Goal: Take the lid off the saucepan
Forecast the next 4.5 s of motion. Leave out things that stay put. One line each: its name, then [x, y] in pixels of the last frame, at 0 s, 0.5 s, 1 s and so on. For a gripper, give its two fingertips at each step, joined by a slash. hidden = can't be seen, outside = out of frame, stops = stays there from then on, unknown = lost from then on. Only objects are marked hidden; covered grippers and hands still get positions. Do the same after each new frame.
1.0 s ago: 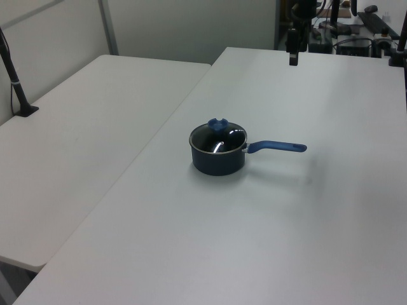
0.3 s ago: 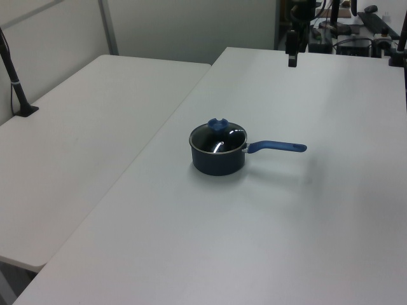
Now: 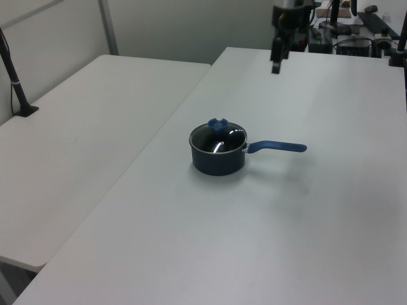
glass lid with blue knob: [218, 137] [218, 137] [218, 137] [218, 137] [218, 137] [218, 137] [233, 118] [275, 120] [285, 135] [286, 142]
gripper: [285, 59]/[277, 72] [245, 94]/[237, 107] [220, 114]/[212, 129] [218, 118]/[211, 132] [218, 121]/[213, 133] [218, 122]/[215, 133] [229, 107]/[227, 117] [275, 101]/[275, 111] [285, 127]/[286, 137] [288, 119]/[289, 134]

